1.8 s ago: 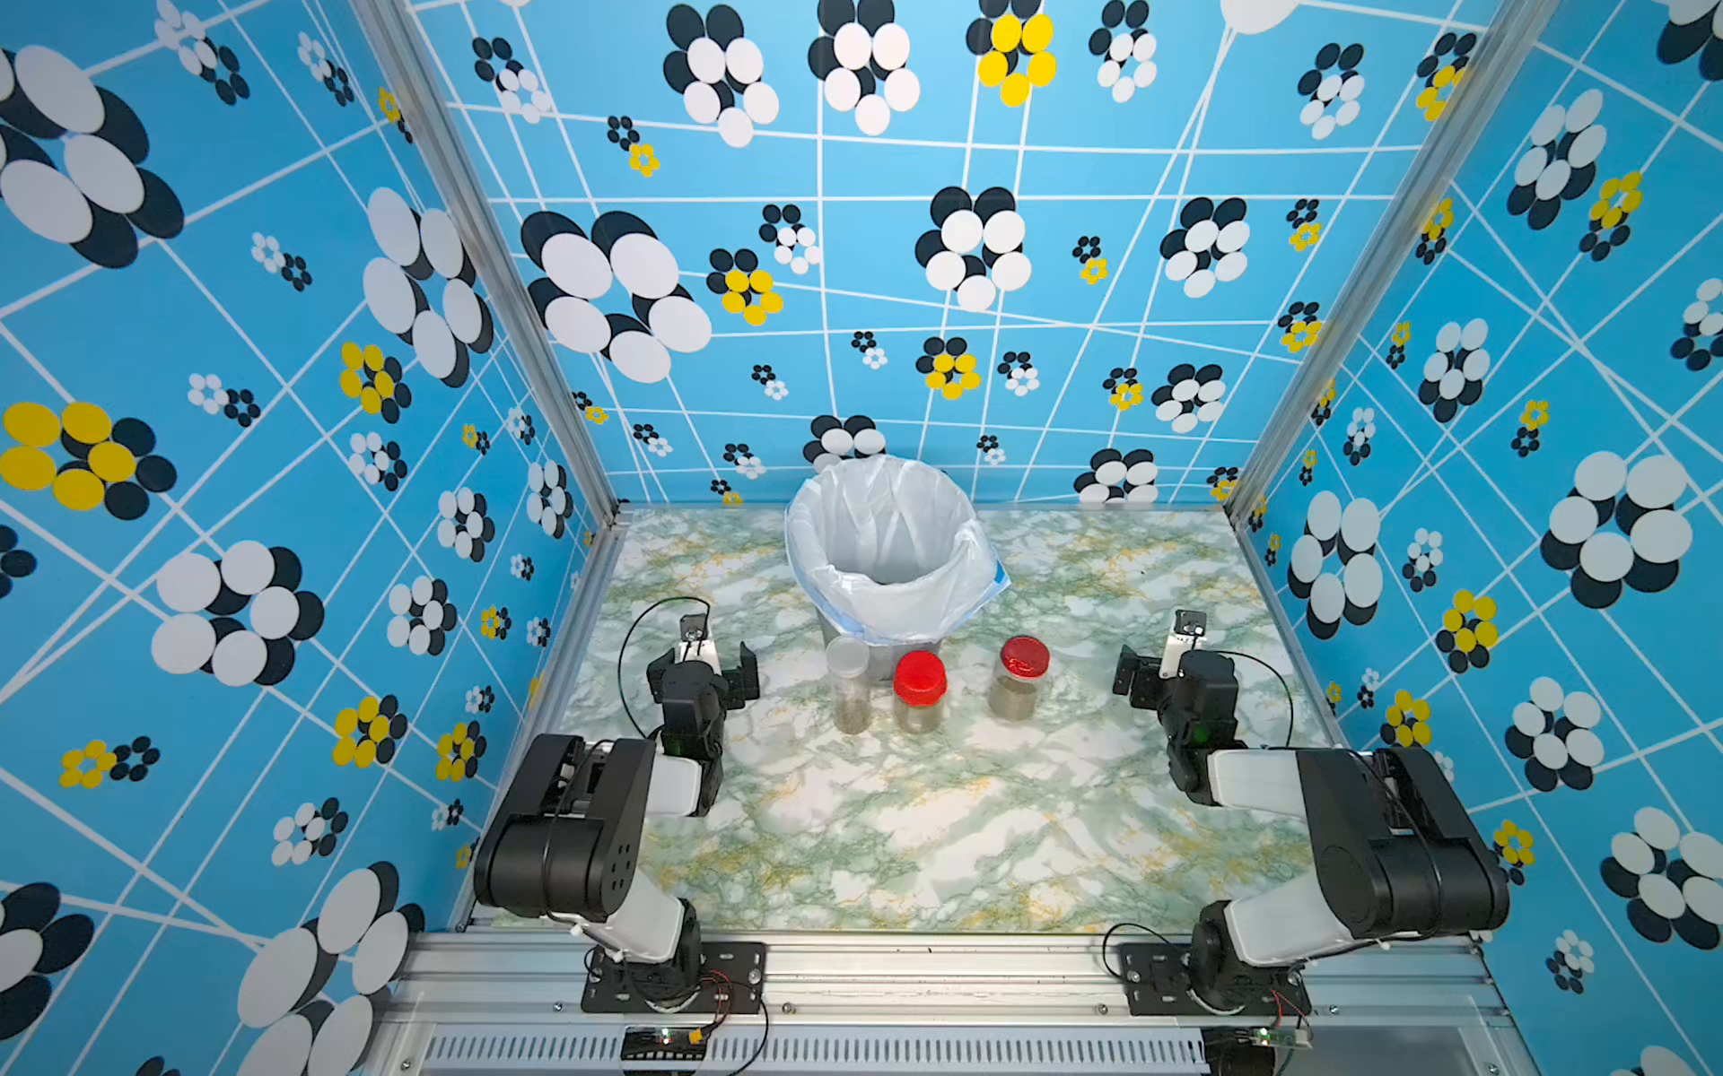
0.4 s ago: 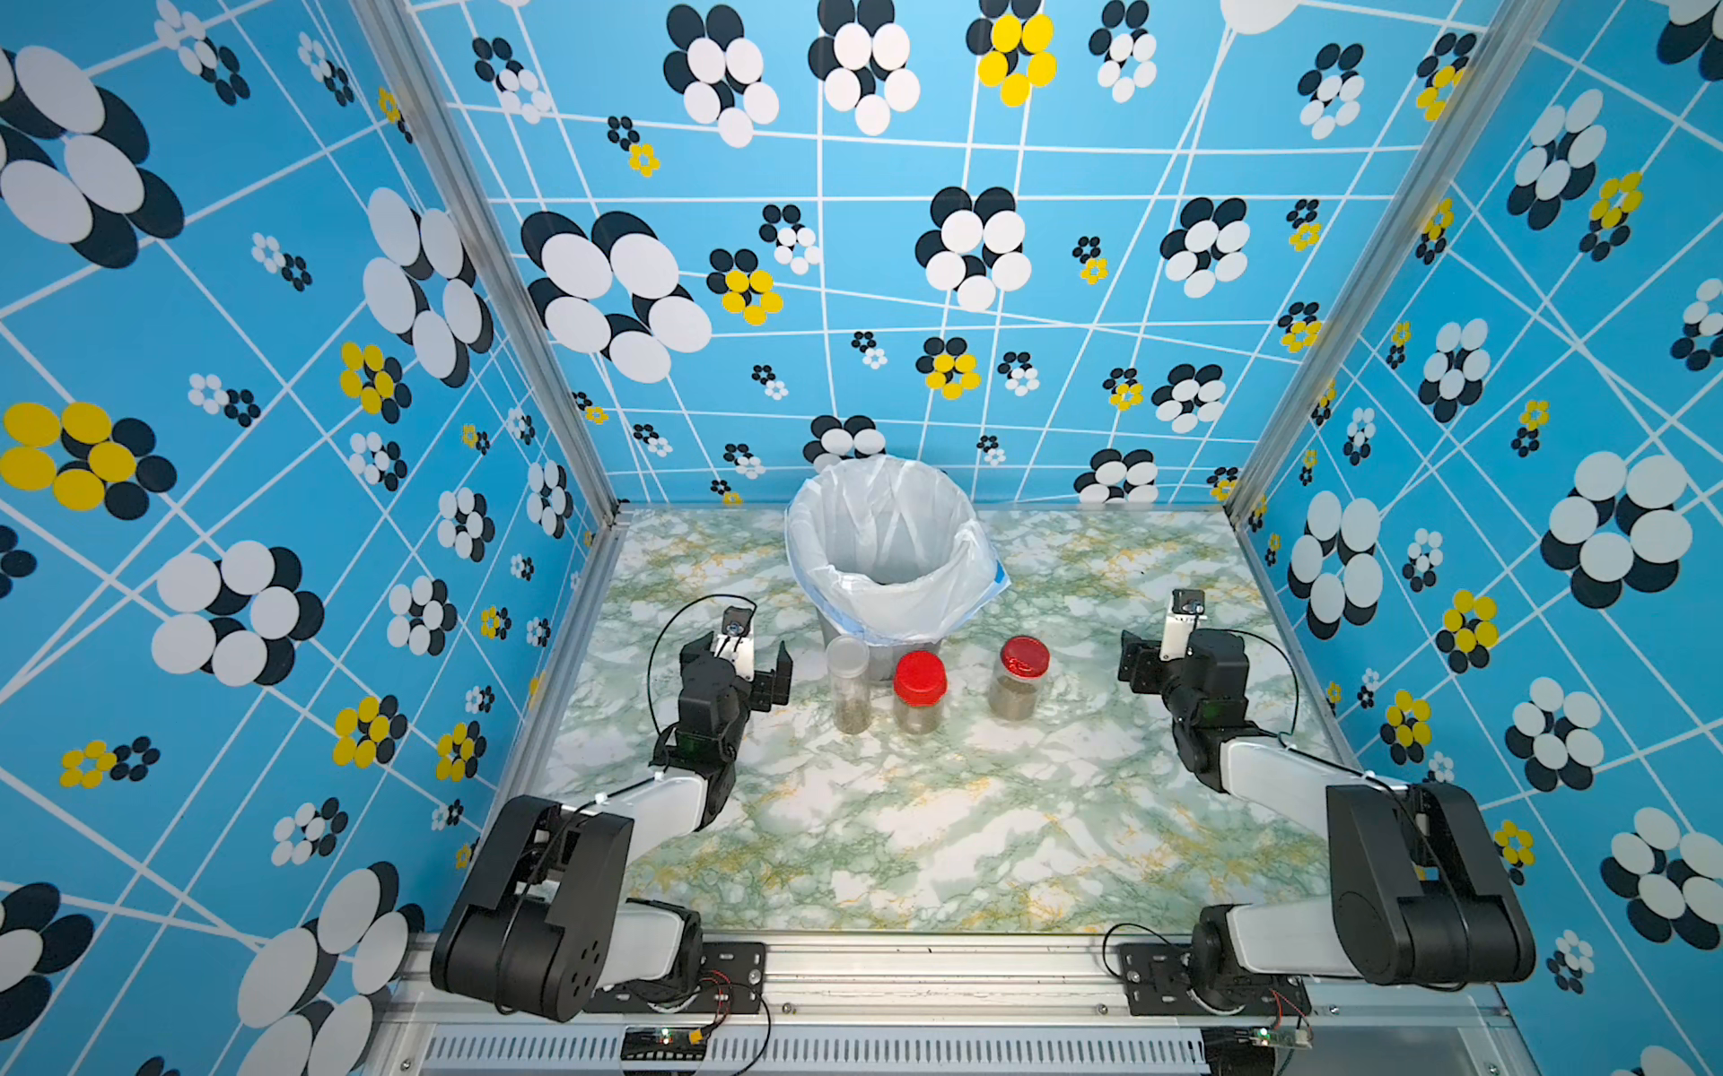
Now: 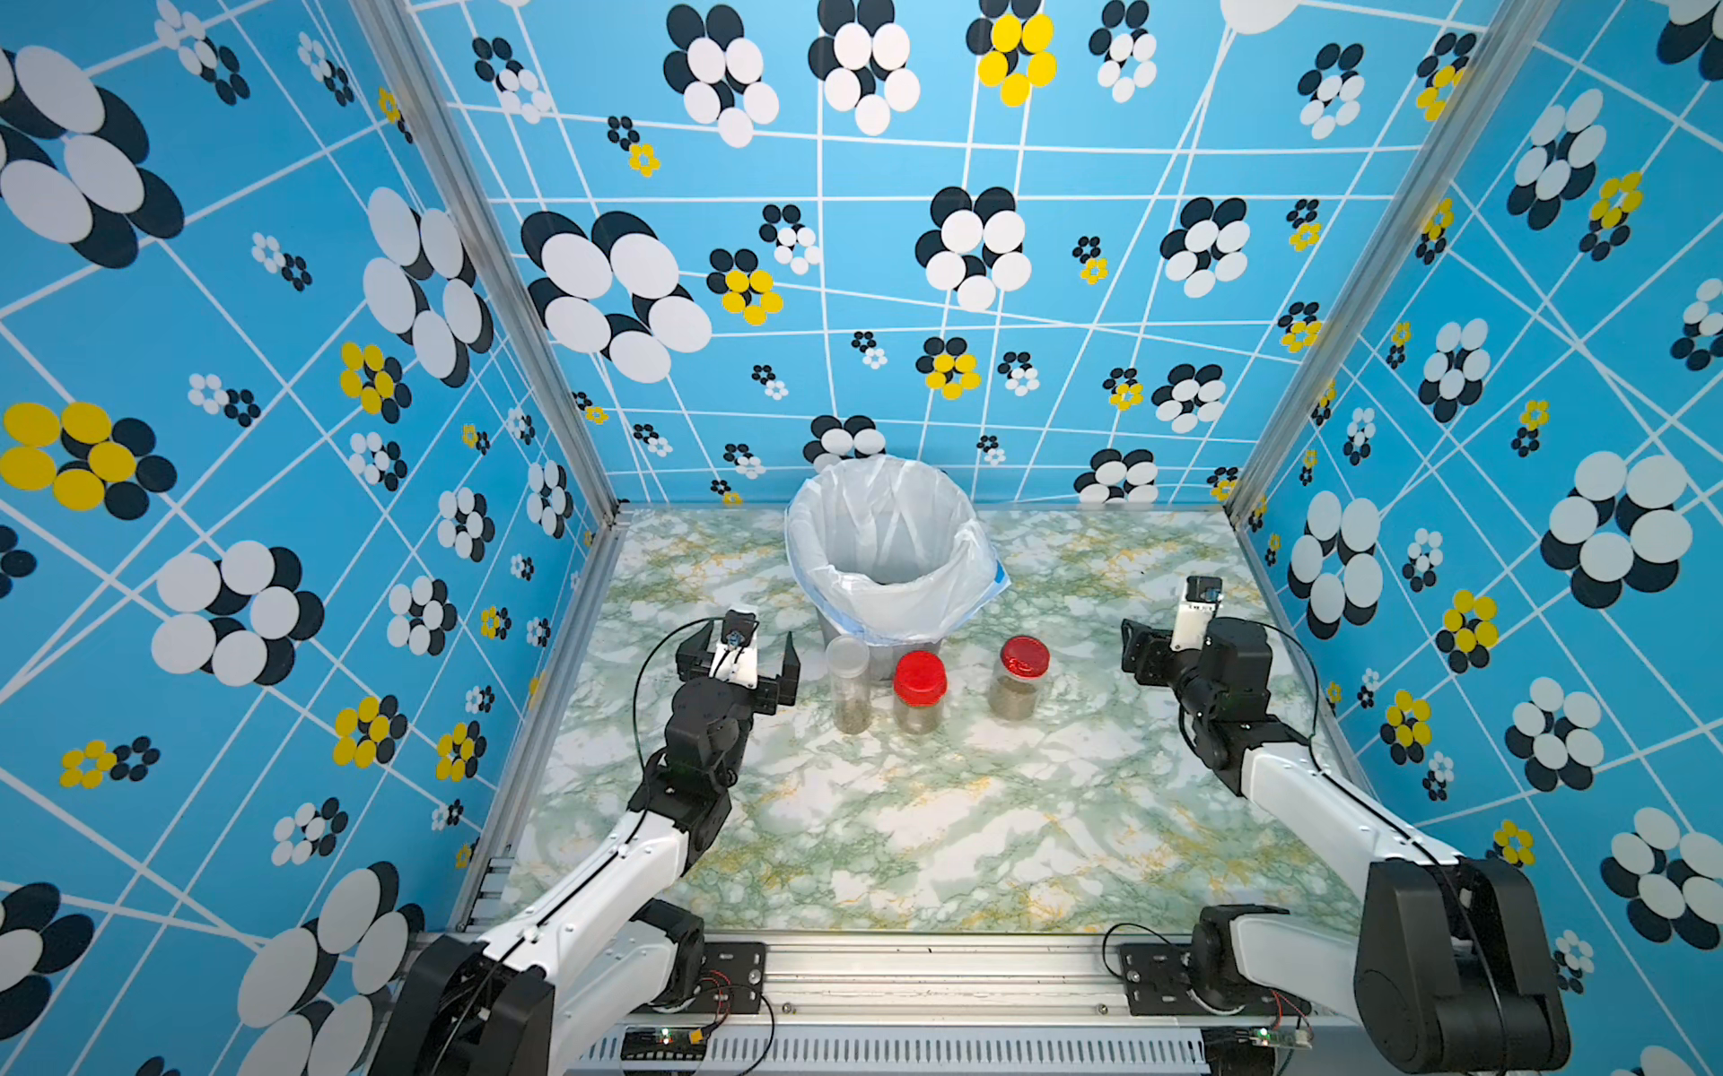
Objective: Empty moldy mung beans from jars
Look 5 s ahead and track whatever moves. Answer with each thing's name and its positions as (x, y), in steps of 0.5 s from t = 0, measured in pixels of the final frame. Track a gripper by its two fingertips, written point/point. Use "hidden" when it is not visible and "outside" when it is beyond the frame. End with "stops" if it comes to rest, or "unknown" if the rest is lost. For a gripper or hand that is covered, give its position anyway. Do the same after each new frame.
clear plastic mung bean jar: (1018, 683) (1018, 683) (1018, 683) (1018, 683) (1019, 681) (1024, 675) (1028, 670) (1042, 670) stops
dark red jar lid: (1023, 656) (1023, 656) (1023, 656) (1023, 656) (1025, 654) (1031, 647) (1037, 640) (1063, 638) (1077, 636) stops
robot's left gripper: (716, 624)/(788, 637) (802, 643)/(870, 683) (884, 679)/(941, 736) (896, 689)/(952, 744) (896, 690)/(952, 745) (892, 684)/(949, 734) (905, 694)/(958, 747) (958, 679)/(1006, 736) (1007, 654)/(1051, 713) (1027, 654)/(1065, 708) (1038, 663)/(1065, 703)
robot's right gripper: (1125, 624)/(1175, 628) (1050, 623)/(1096, 613) (1013, 657)/(1064, 640) (1005, 685)/(1055, 669) (995, 682)/(1046, 667) (991, 671)/(1035, 659) (999, 665)/(1040, 652) (1019, 666)/(1059, 652) (1027, 663)/(1064, 647) stops

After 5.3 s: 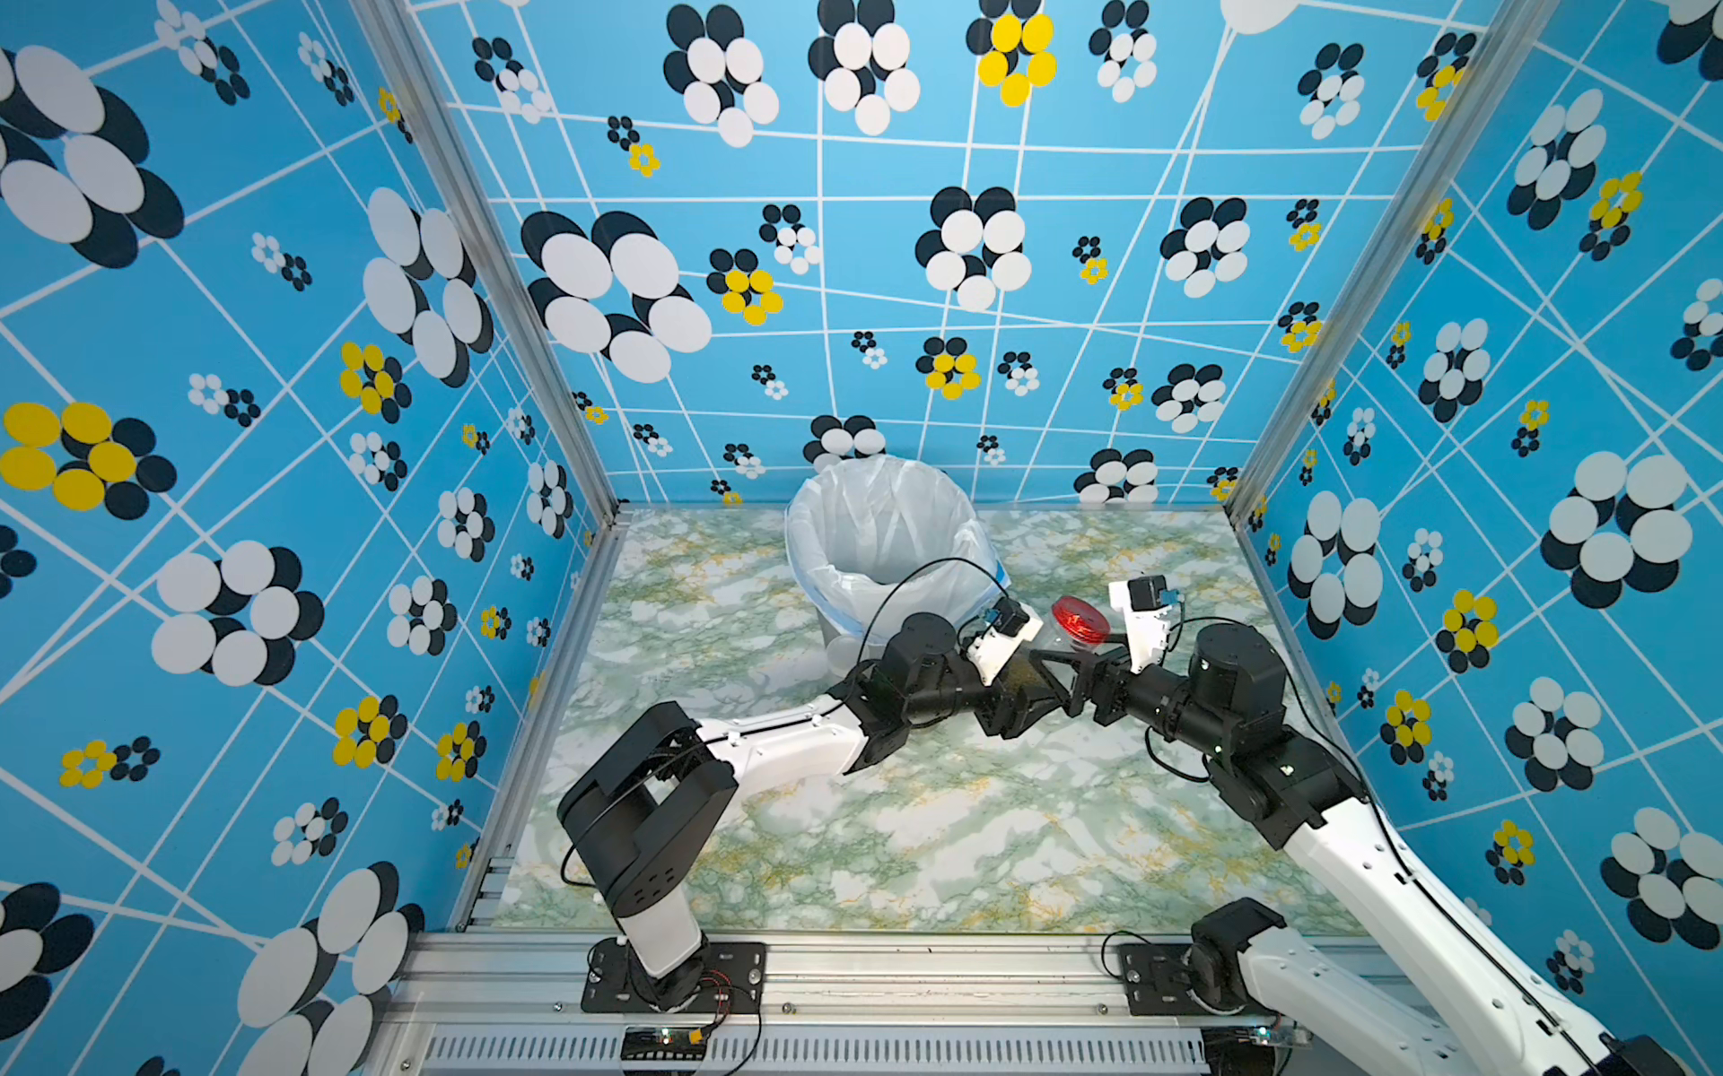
robot's left gripper: (1038, 658)/(1066, 697) (1024, 651)/(1055, 687) (1018, 640)/(1051, 676) (1016, 665)/(1051, 705) (1020, 660)/(1055, 700) (1025, 654)/(1058, 696) (1028, 664)/(1050, 710) (1011, 650)/(1040, 693) stops
robot's right gripper: (1031, 656)/(1073, 640) (1038, 670)/(1084, 651) (1061, 655)/(1108, 648) (1061, 619)/(1100, 621) (1066, 619)/(1096, 620) (1066, 619)/(1095, 614) (1053, 640)/(1078, 617) (1058, 653)/(1104, 619) (1060, 614)/(1103, 608) (1050, 616)/(1091, 610) (1042, 616)/(1078, 610)

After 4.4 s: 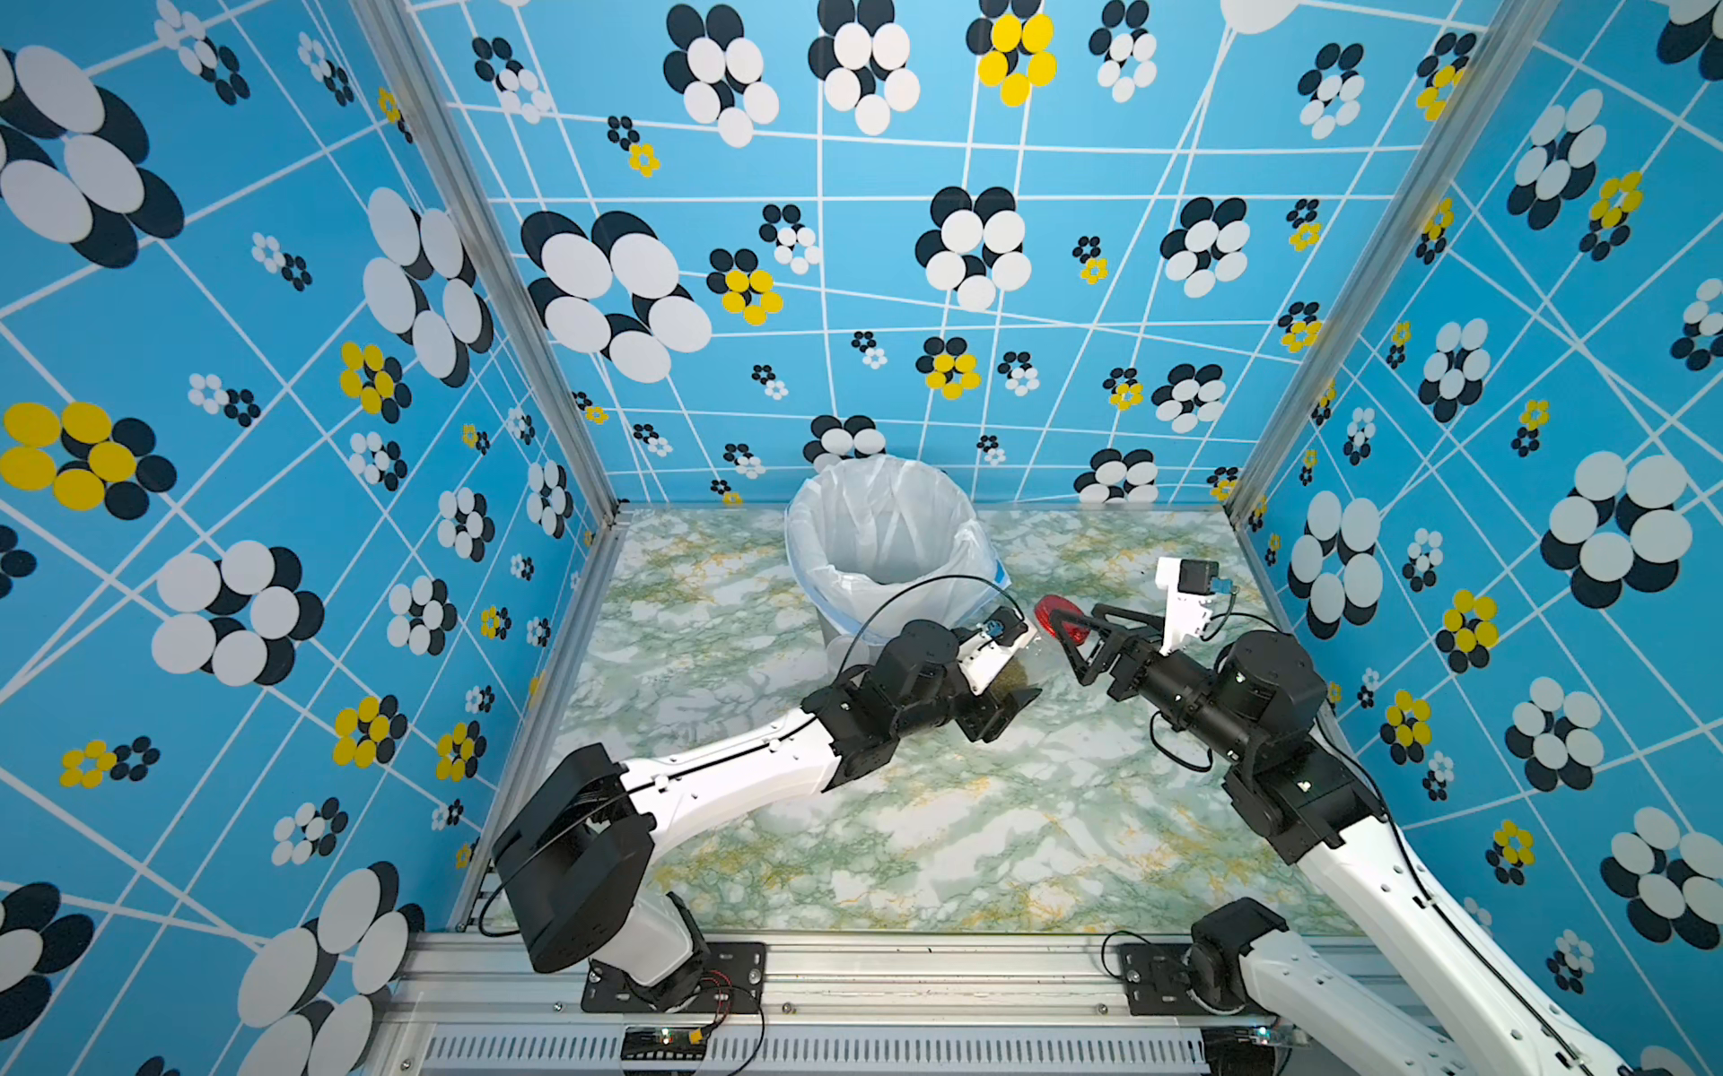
clear plastic mung bean jar: (1026, 656) (1019, 659) (1013, 662) (1007, 664) (998, 664) (991, 667) (983, 664) (980, 654) (975, 640) (966, 635) (950, 621)
dark red jar lid: (1061, 619) (1053, 622) (1046, 626) (1039, 629) (1030, 632) (1023, 638) (1023, 638) (1010, 616) hidden hidden (959, 672)
robot's left gripper: (1003, 649)/(1038, 692) (1005, 647)/(1040, 690) (1006, 648)/(1041, 692) (991, 661)/(1020, 705) (992, 664)/(1015, 710) (985, 669)/(1005, 716) (979, 668)/(994, 715) (979, 662)/(999, 705) (965, 647)/(995, 684) (962, 641)/(993, 678) (947, 629)/(981, 667)
robot's right gripper: (1052, 614)/(1094, 609) (1041, 616)/(1080, 609) (1045, 619)/(1073, 612) (1025, 636)/(1047, 619) (1017, 644)/(1036, 617) (1010, 654)/(1026, 621) (1012, 658)/(1025, 623) (1005, 649)/(1025, 606) (1016, 620)/(1042, 592) (1043, 596)/(1082, 579) (1072, 586)/(1126, 585)

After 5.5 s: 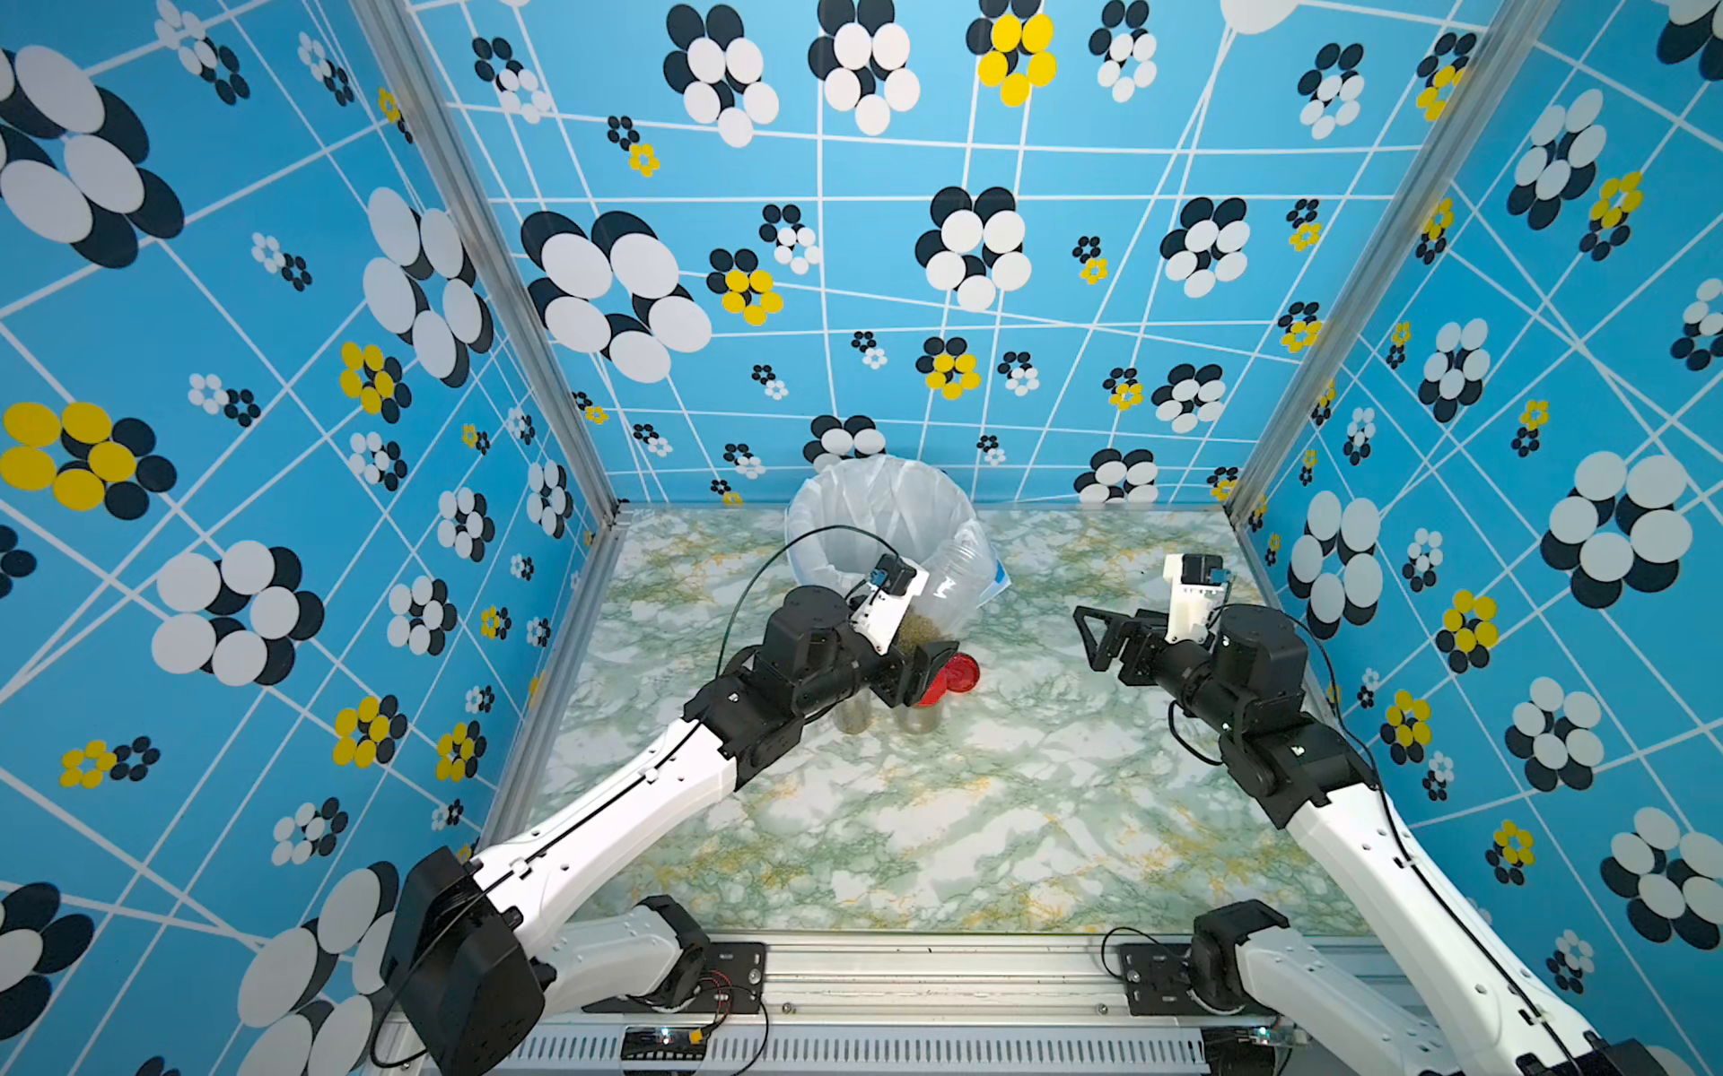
clear plastic mung bean jar: (929, 605) (902, 578) (878, 546) (856, 521) (858, 509) (868, 513) (877, 517) (888, 522) (896, 527) hidden hidden
robot's left gripper: (915, 613)/(955, 646) (879, 594)/(926, 622) (848, 570)/(899, 591) (824, 538)/(876, 556) (799, 526)/(849, 551) (800, 497)/(846, 531) (784, 499)/(824, 539) (784, 499)/(813, 544) (791, 489)/(815, 537) stops

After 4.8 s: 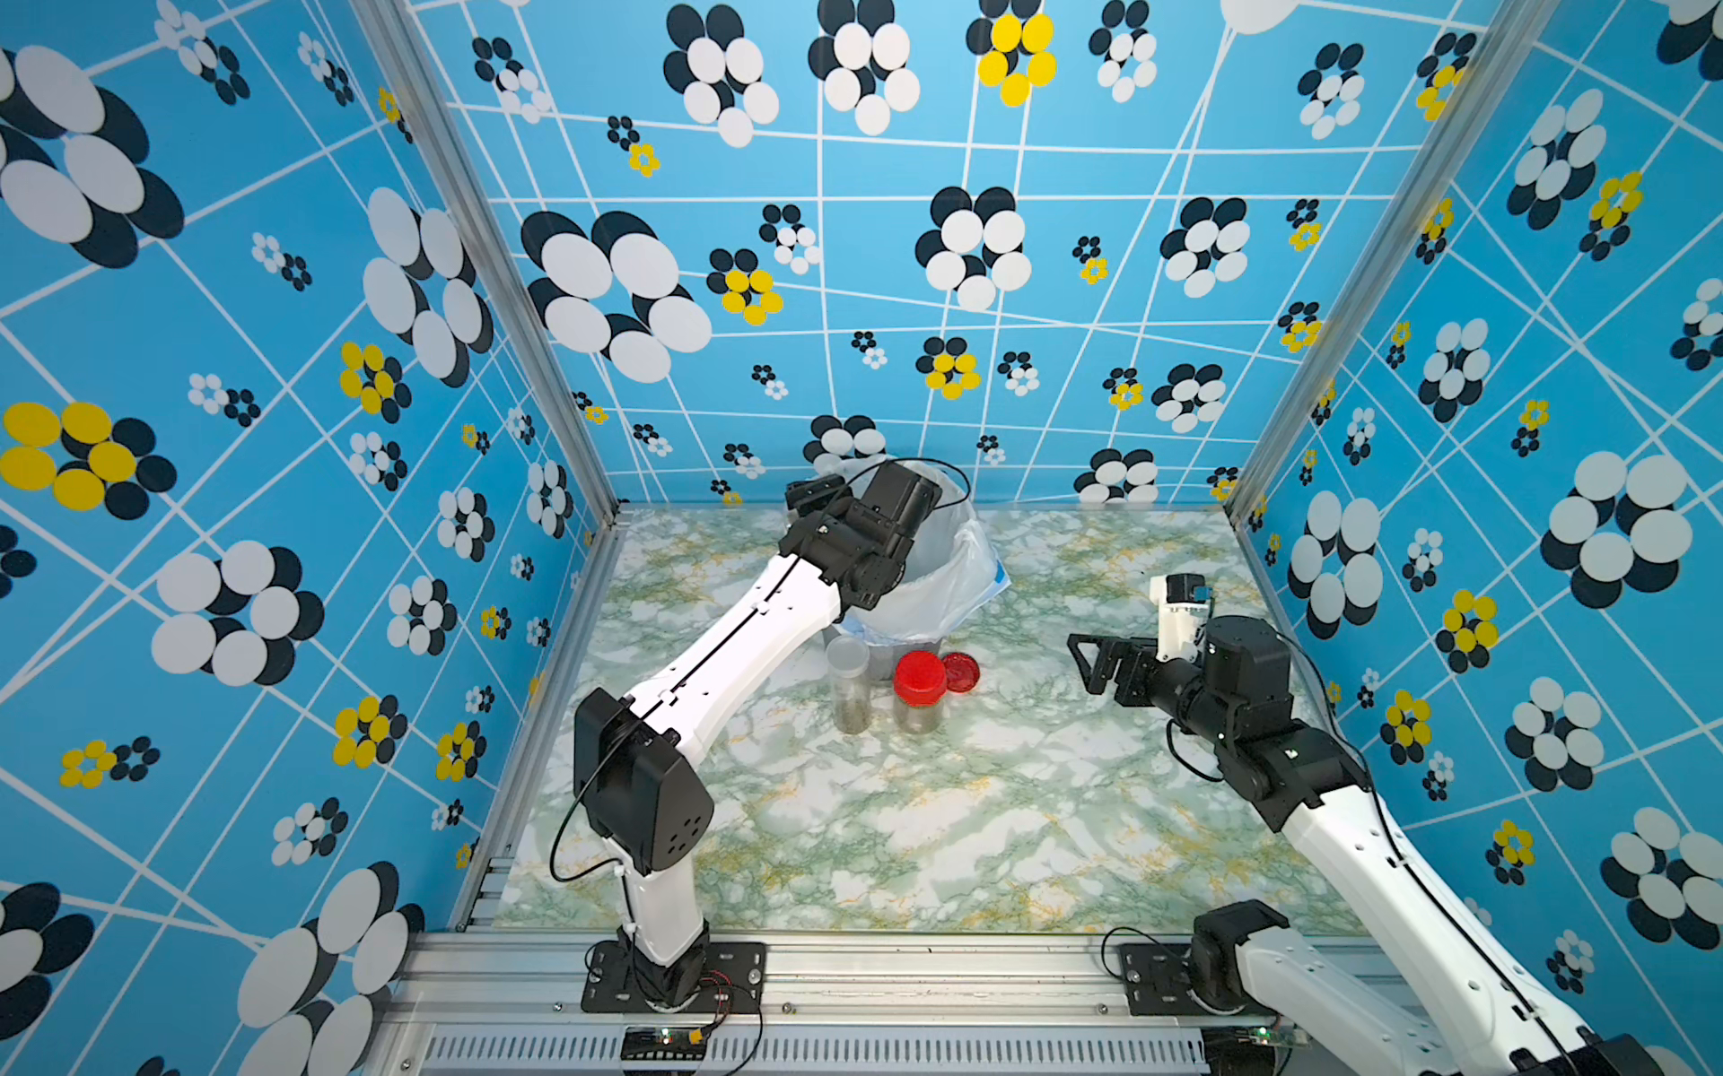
robot's left gripper: (795, 487)/(808, 536) (800, 477)/(810, 527) (813, 470)/(815, 519) (815, 462)/(815, 511) (813, 459)/(810, 509) (823, 452)/(815, 501) (820, 444)/(811, 494) (821, 468)/(809, 517) stops

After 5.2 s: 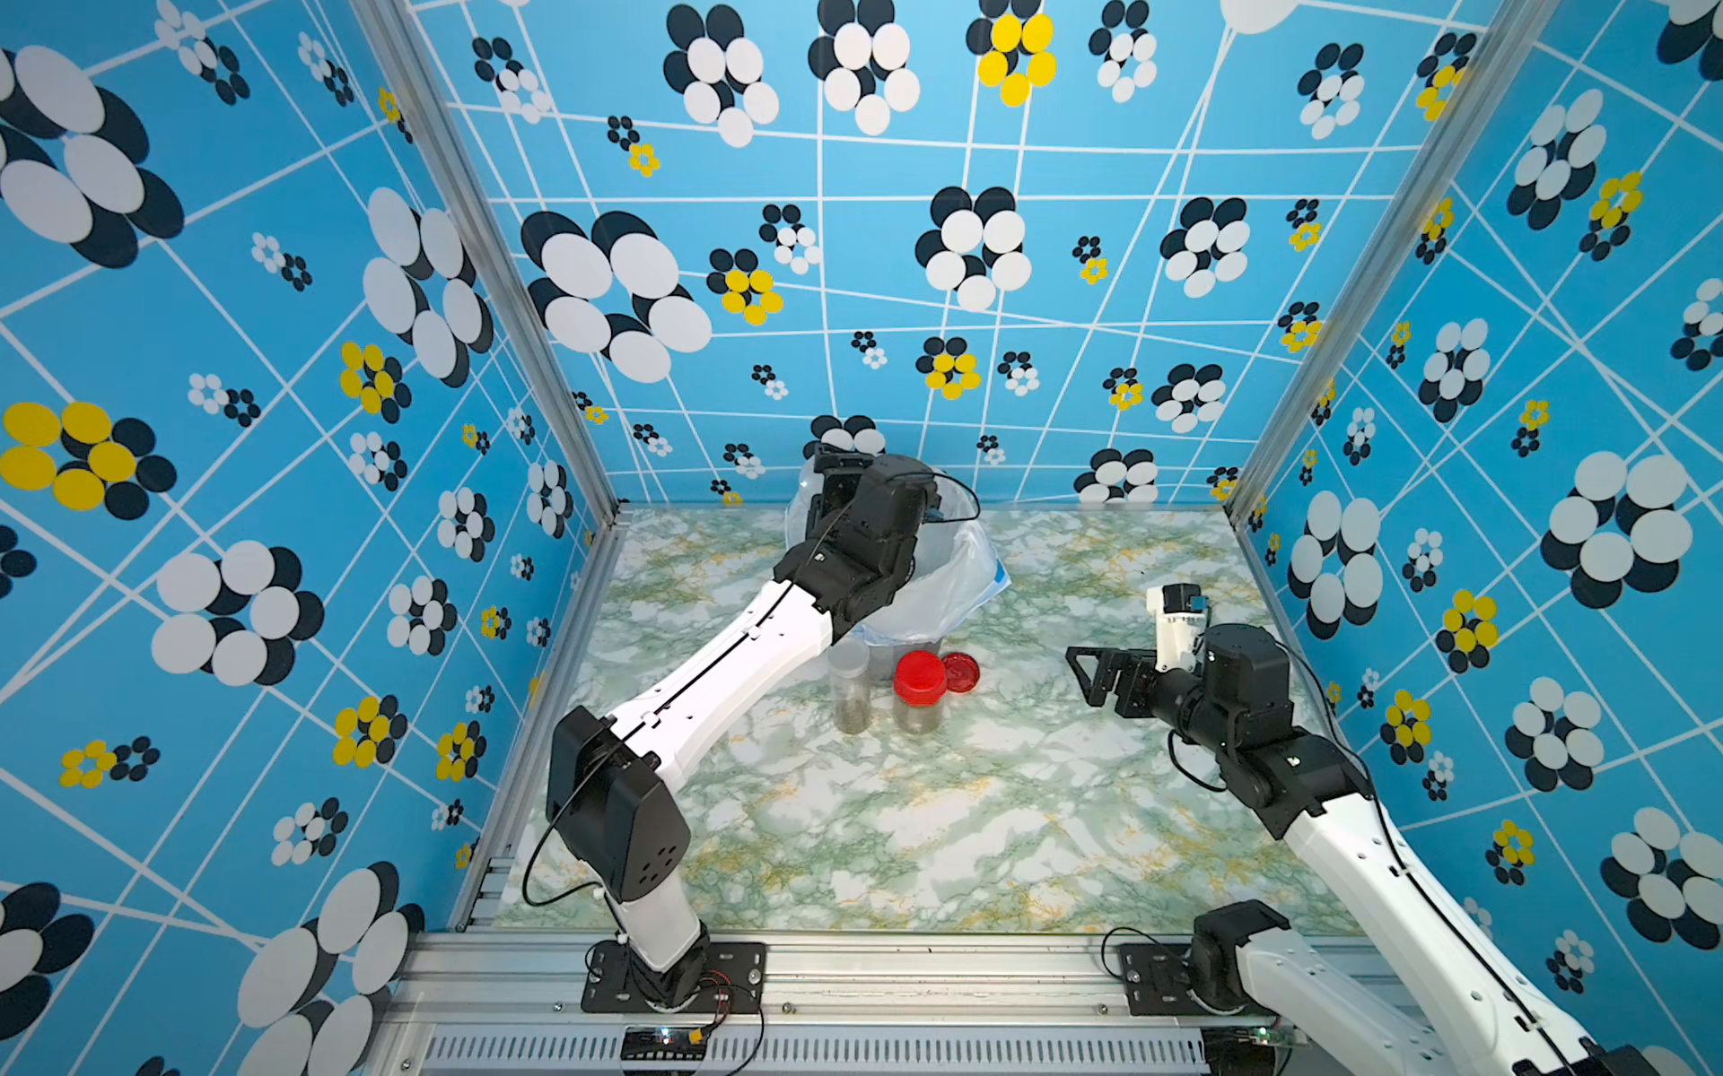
clear plastic mung bean jar: hidden hidden hidden (902, 514) (884, 505) (924, 534) (1037, 545) (1081, 555) (1101, 575) (1109, 583) (1123, 591)
robot's left gripper: (823, 447)/(815, 498) (833, 461)/(818, 509) (821, 487)/(816, 540) (813, 486)/(831, 540) (821, 523)/(860, 566) (870, 543)/(911, 584) (987, 554)/(1027, 601) (1033, 558)/(1073, 607) (1057, 583)/(1095, 633) (1056, 580)/(1097, 637) (1012, 578)/(1066, 648)
robot's right gripper: (1070, 653)/(1126, 655) (1069, 655)/(1127, 656) (1069, 655)/(1127, 656) (1070, 655)/(1127, 656) (1070, 655)/(1127, 656) (1074, 655)/(1128, 652) (1098, 612)/(1124, 600) (1071, 597)/(1093, 591) (1072, 589)/(1091, 587) (1075, 589)/(1094, 584) (1080, 593)/(1113, 587)

